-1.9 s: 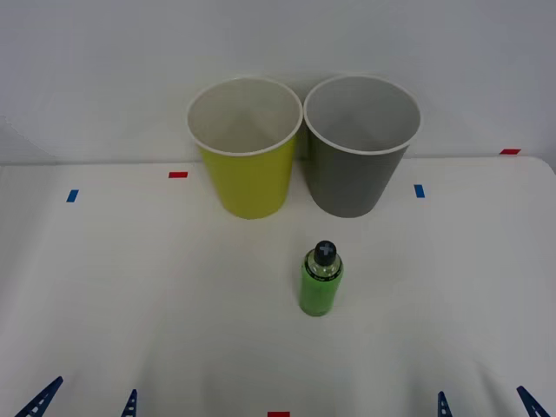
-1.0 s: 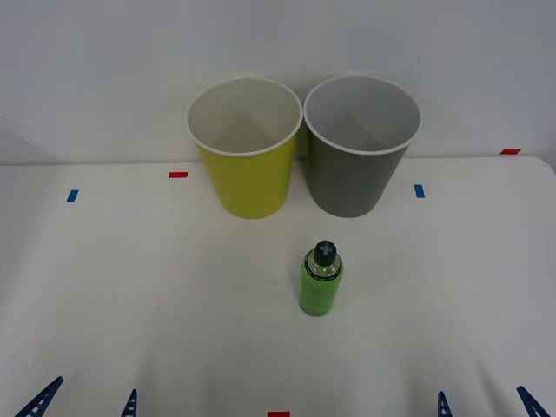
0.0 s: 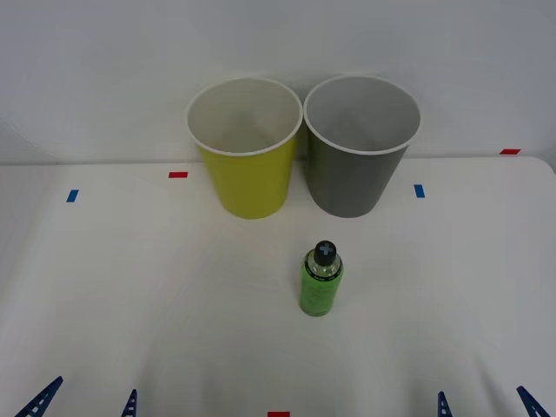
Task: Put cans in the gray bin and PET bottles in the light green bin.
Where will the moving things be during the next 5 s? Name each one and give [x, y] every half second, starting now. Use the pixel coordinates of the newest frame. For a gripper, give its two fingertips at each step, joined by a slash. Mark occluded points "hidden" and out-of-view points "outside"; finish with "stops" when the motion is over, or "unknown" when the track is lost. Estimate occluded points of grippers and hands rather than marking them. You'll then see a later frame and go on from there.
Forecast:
green PET bottle with black cap: [321, 281] [321, 281] [321, 281] [321, 281] [321, 281] [321, 281] [325, 278] [328, 276] [326, 267] [332, 238] [324, 180]
robot's right gripper: [445, 395]/[517, 389] [444, 396]/[516, 390] [408, 391]/[478, 379] [350, 355]/[414, 331] [315, 319]/[374, 296] [301, 284]/[357, 263] [296, 265]/[348, 246] [316, 254]/[327, 250] [310, 241]/[320, 238] [316, 222]/[326, 217] [300, 166]/[311, 160]

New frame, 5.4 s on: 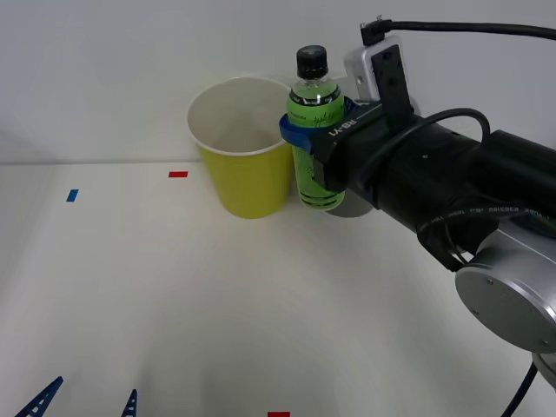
green PET bottle with black cap: [317, 133] [287, 76] [260, 34] [241, 36] [237, 69] [243, 145] [245, 174] stops
robot's right gripper: [291, 109]/[302, 102] [264, 32]/[276, 27] outside [214, 5]/[225, 1] [197, 9]/outside [204, 32]/[253, 13] [262, 115]/[307, 92] [322, 181]/[367, 158] [344, 201]/[388, 177] [357, 198]/[403, 180] [393, 270]/[442, 255]

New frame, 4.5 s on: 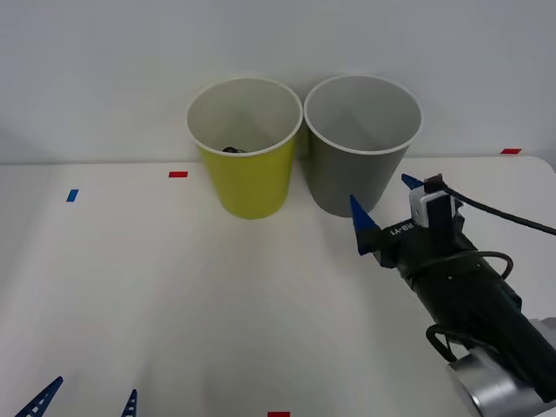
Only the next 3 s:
robot's right gripper: [355, 196]/[402, 178] [392, 267]/[440, 252] [423, 339]/[477, 325] [451, 402]/[514, 391] stops

